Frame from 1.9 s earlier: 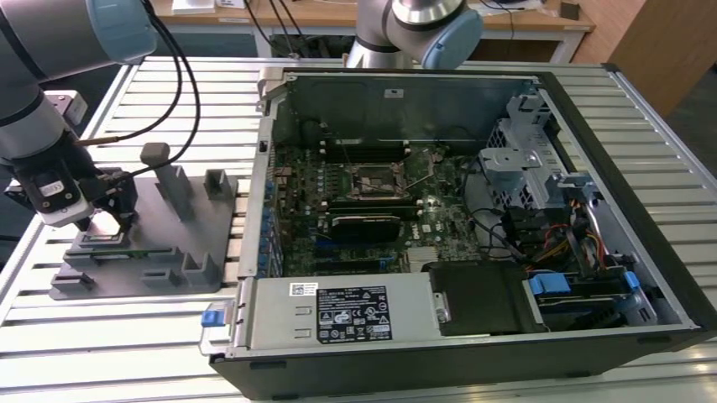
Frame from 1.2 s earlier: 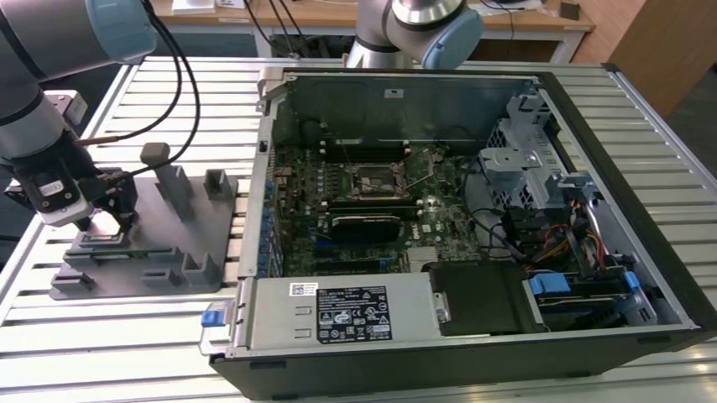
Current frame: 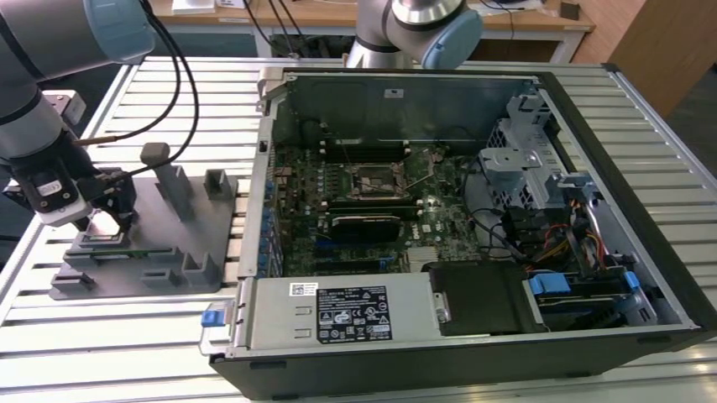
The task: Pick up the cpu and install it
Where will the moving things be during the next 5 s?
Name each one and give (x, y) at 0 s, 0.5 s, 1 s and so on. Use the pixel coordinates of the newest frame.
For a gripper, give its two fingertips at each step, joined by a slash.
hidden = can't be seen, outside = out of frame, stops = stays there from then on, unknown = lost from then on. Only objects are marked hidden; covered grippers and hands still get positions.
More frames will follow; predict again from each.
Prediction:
silver square CPU: (105, 226) (105, 226) (104, 224) (102, 222) (95, 214) (88, 206) (81, 199) (75, 194) (66, 185) (55, 175) (43, 161)
gripper: (132, 232)/(96, 234) (130, 232)/(99, 234) (129, 231)/(99, 233) (127, 228)/(96, 230) (123, 223)/(91, 225) (117, 216)/(85, 218) (111, 209)/(78, 210) (106, 202)/(71, 204) (100, 195)/(65, 196) (91, 184)/(54, 186) (82, 173)/(44, 174)

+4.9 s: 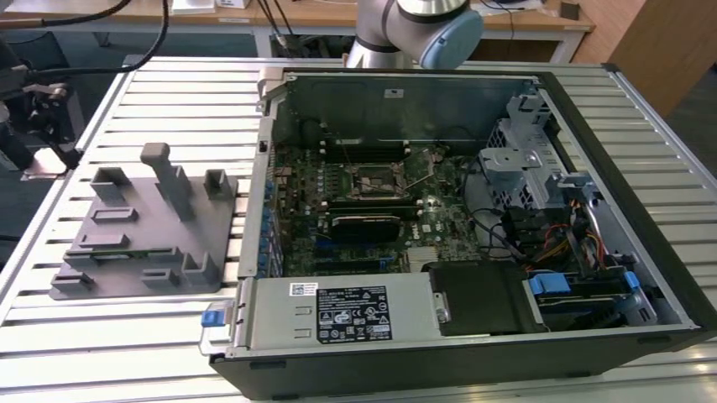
silver square CPU: (45, 163) (34, 152) (21, 138) (8, 122) (24, 119) (40, 116) (56, 113) (80, 112) (106, 112) (131, 112) (152, 113)
gripper: (84, 175)/(46, 176) (74, 162)/(34, 164) (63, 149)/(22, 150) (52, 134)/(8, 135) (56, 127)/(12, 128) (78, 127)/(35, 128) (100, 126)/(57, 127) (122, 126)/(79, 127) (144, 126)/(102, 127) (165, 126)/(123, 127) (185, 126)/(144, 127)

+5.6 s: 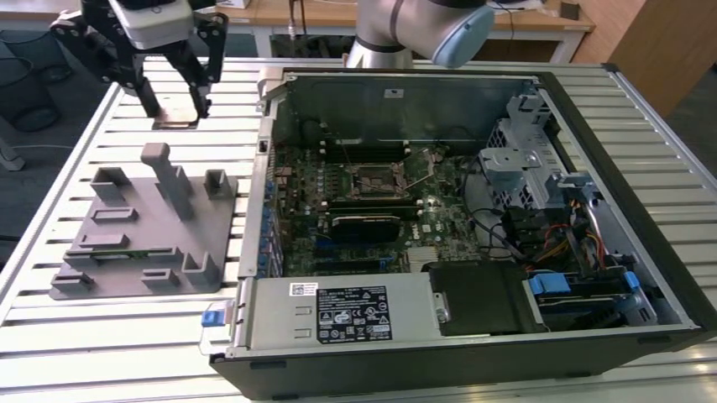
silver square CPU: (177, 113) (196, 113) (216, 112) (233, 110) (249, 108) (265, 106) (281, 103) (291, 102) (303, 101) (312, 101) (321, 101)
gripper: (207, 126)/(166, 127) (226, 126)/(186, 127) (246, 126)/(207, 127) (266, 125)/(227, 125) (286, 123)/(247, 124) (299, 120)/(262, 121) (305, 115)/(268, 116) (312, 114)/(276, 115) (323, 114)/(287, 114) (333, 112)/(297, 112) (341, 113)/(306, 113)

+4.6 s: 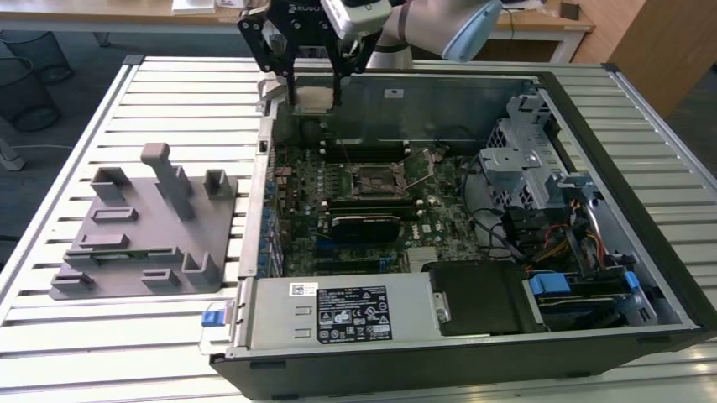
silver square CPU: (314, 101) (323, 102) (335, 102) (347, 102) (358, 102) (371, 102) (382, 102) (389, 102) stops
gripper: (335, 112)/(299, 112) (343, 113)/(308, 113) (354, 113)/(318, 113) (364, 113)/(329, 113) (376, 114)/(341, 113) (390, 114)/(355, 113) (401, 114)/(367, 113) (405, 114)/(371, 113) stops

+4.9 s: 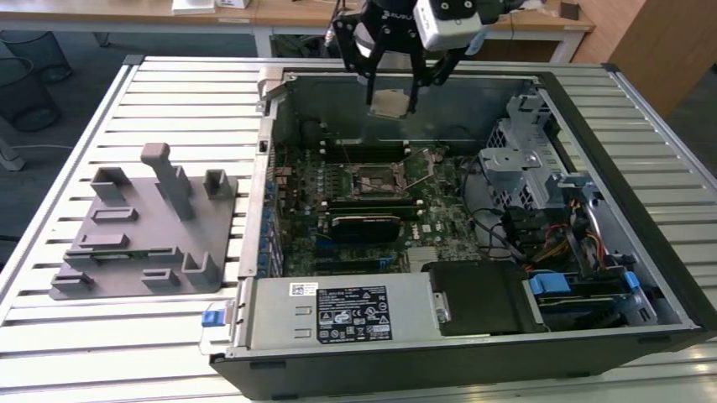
gripper: (406, 118)/(372, 112) (405, 120)/(372, 112) (405, 121)/(373, 111) (405, 122)/(374, 111) (404, 124)/(374, 111) (404, 125)/(375, 110) (403, 126)/(376, 110) (402, 127)/(377, 110) stops

